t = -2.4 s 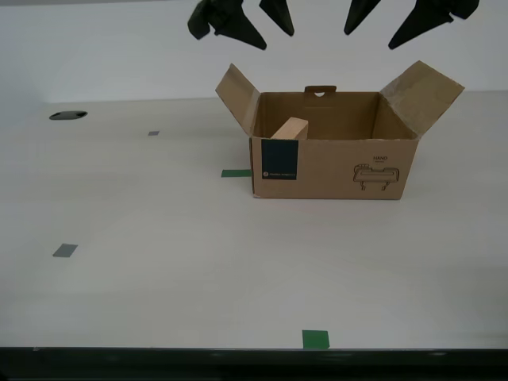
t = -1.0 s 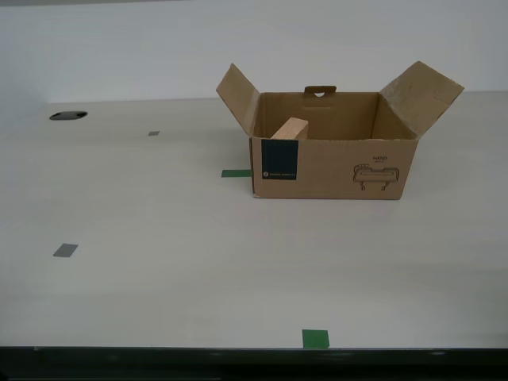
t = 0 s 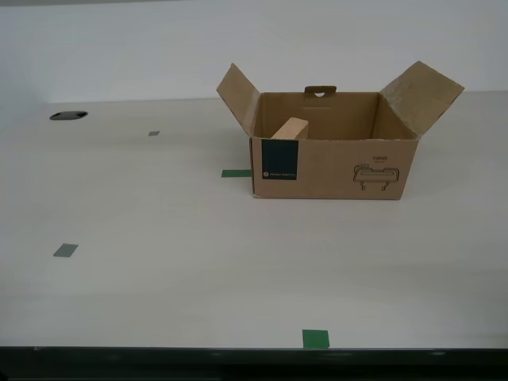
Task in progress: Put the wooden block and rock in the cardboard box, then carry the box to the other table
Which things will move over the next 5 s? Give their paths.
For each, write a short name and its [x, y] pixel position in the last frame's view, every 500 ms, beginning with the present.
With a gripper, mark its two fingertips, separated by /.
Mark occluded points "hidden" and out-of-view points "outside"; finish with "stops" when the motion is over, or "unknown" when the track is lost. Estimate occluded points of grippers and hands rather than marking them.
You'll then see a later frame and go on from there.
left gripper: outside [133, 6]/[160, 0] [154, 39]/[181, 22] [180, 76]/[204, 61] [188, 77]/[211, 61] [194, 76]/[217, 60] [201, 76]/[223, 60] [216, 74]/[237, 57] [227, 87]/[249, 71] [230, 115]/[253, 101] [236, 116]/[259, 101]
right gripper: outside outside outside outside outside outside [432, 61]/[467, 92] [412, 68]/[448, 98] [397, 74]/[433, 102] [392, 78]/[430, 105] [388, 87]/[429, 111]

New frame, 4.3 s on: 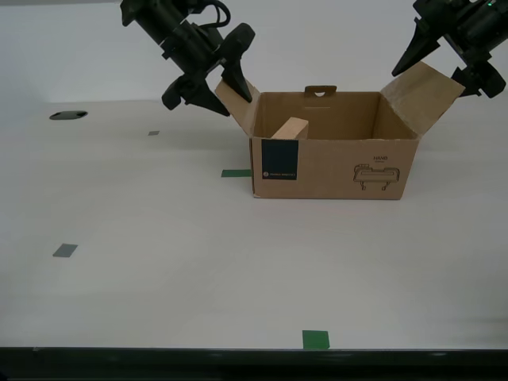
open cardboard box: [332, 140] [332, 140] [332, 140] [332, 140] [332, 140] [332, 140] [332, 140] [331, 135] [332, 105] [336, 68] [339, 66]
wooden block: [285, 145] [285, 145] [285, 145] [285, 145] [285, 145] [285, 145] [285, 145] [284, 140] [286, 111] [292, 80] [295, 81]
left gripper: [229, 115]/[251, 102] [234, 116]/[257, 101] [237, 116]/[261, 101] [237, 117]/[263, 100] [238, 117]/[264, 99] [244, 113]/[260, 102] [250, 110]/[256, 105] [250, 103]/[254, 100] [246, 70]/[250, 66] [240, 32]/[244, 29] [237, 34]/[241, 30]
right gripper: [393, 75]/[431, 102] [389, 84]/[430, 109] [388, 91]/[431, 114] [390, 96]/[434, 116] [391, 98]/[429, 115] [394, 102]/[416, 113] [396, 106]/[404, 110] [398, 102]/[402, 105] [406, 71]/[410, 74] [419, 28]/[423, 31] [426, 16]/[430, 19]

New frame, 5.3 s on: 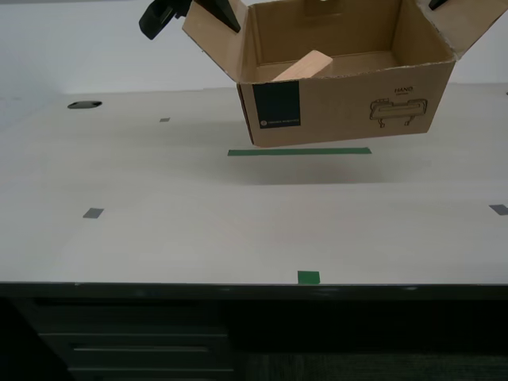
right gripper: [430, 9]/[434, 12] [432, 18]/[436, 21] [431, 19]/[435, 22] [430, 20]/[434, 23] [429, 21]/[433, 24] [428, 21]/[432, 24] [427, 21]/[431, 24] [426, 21]/[430, 24] stops

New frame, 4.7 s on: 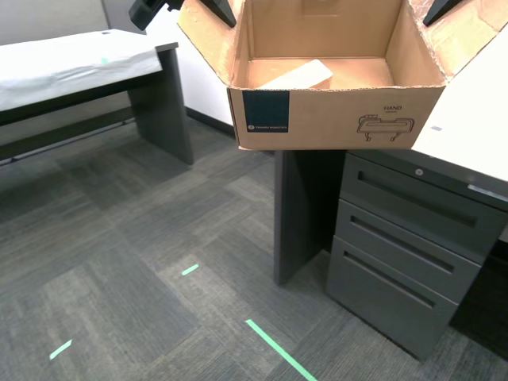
left gripper: [231, 29]/[235, 26] [235, 31]/[239, 27] [239, 32]/[243, 29] [240, 32]/[244, 29] [240, 33]/[245, 29] [240, 30]/[245, 27] [241, 26]/[245, 23] stops

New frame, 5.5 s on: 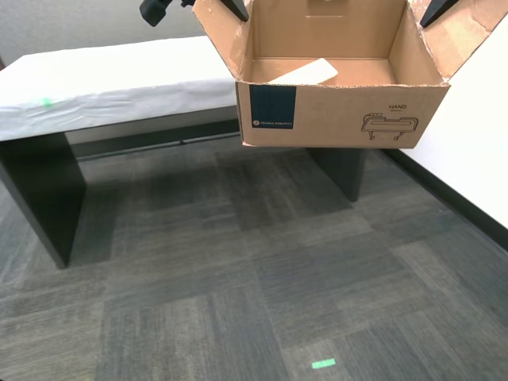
open cardboard box: [337, 65] [336, 65] [336, 62] [339, 65] [344, 80] [343, 83] [341, 82] [339, 81] [342, 79] [342, 78] [329, 90]
wooden block: [298, 83] [298, 83] [298, 80] [302, 84] [309, 101] [310, 107] [308, 106] [306, 105] [309, 103] [309, 102] [297, 114]
left gripper: [244, 24]/[248, 21] [243, 25]/[247, 22] [244, 21]/[248, 18] [248, 26]/[252, 23] [247, 51]/[251, 48] [245, 62]/[249, 60] [243, 60]/[247, 58] [242, 60]/[246, 57] [247, 54]/[251, 52] [248, 52]/[252, 50] [236, 65]/[240, 62]
right gripper: [421, 26]/[425, 29] [421, 25]/[424, 28] [420, 24]/[424, 27] [423, 27]/[427, 30] [426, 32]/[430, 35] [424, 32]/[428, 35] [421, 31]/[425, 34] [418, 30]/[422, 34] [420, 31]/[424, 35] [419, 31]/[423, 34] [403, 46]/[407, 49]

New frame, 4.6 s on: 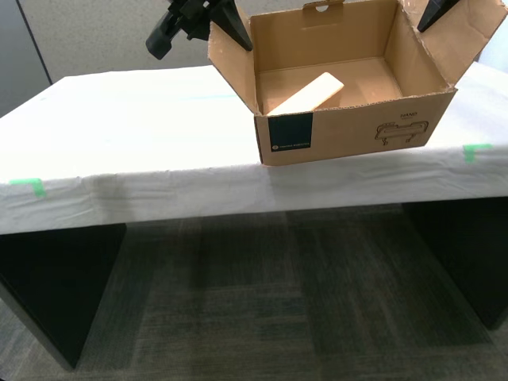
open cardboard box: [342, 78] [325, 94] [307, 99] [291, 91] [284, 99] [274, 114] [271, 120] [273, 120] [275, 120] [271, 121] [275, 124]
wooden block: [309, 102] [293, 118] [276, 122] [261, 113] [257, 120] [247, 132] [243, 137] [245, 137] [247, 137] [245, 138] [250, 140]
left gripper: [248, 52]/[252, 50] [232, 69]/[236, 66] [217, 73]/[221, 70] [204, 65]/[208, 62] [202, 75]/[206, 72] [198, 89]/[202, 86] [198, 92]/[203, 90] [202, 91]/[209, 88] [206, 90]/[214, 87] [185, 97]/[224, 84] [184, 100]/[228, 82]
right gripper: [419, 31]/[423, 34] [398, 51]/[402, 54] [378, 60]/[382, 63] [361, 55]/[365, 58] [352, 62]/[356, 65] [337, 83]/[341, 86] [330, 92]/[334, 94] [331, 91]/[335, 93] [331, 90]/[335, 93] [330, 90]/[334, 93] [338, 94]/[342, 96]

